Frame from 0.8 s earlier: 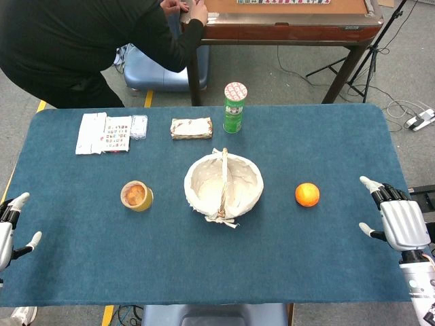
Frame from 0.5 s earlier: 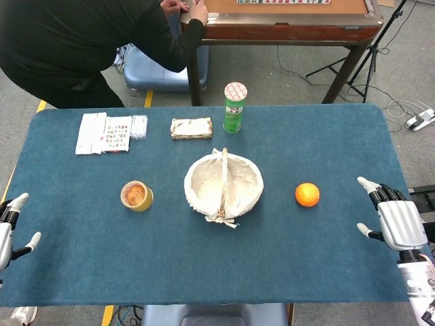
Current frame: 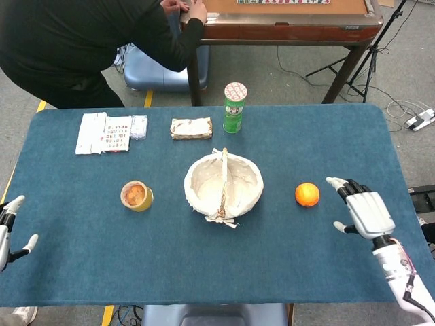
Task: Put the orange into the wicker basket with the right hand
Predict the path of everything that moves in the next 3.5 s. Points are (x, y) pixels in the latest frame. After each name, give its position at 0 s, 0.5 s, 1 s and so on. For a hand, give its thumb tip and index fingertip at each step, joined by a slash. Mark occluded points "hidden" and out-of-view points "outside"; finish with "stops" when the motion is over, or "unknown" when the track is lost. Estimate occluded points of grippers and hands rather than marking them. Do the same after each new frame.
orange: (307, 195) (307, 195) (307, 195) (297, 190) (268, 175) (245, 177) (237, 186) (238, 185)
left robot hand: (36, 236)/(23, 197) (33, 239)/(20, 200) (31, 241)/(17, 203) (29, 242)/(15, 204) (27, 244)/(11, 206) (24, 245)/(7, 207) stops
right robot hand: (335, 223)/(327, 179) (320, 216)/(310, 173) (307, 210)/(297, 171) (295, 203)/(287, 174) (266, 190)/(256, 163) (248, 190)/(239, 157) (256, 193)/(246, 153) (274, 190)/(260, 144)
human hand on the right: (192, 1)/(200, 0) (191, 3)/(197, 1) (190, 5)/(195, 2) (168, 3)/(175, 1) outside outside outside outside

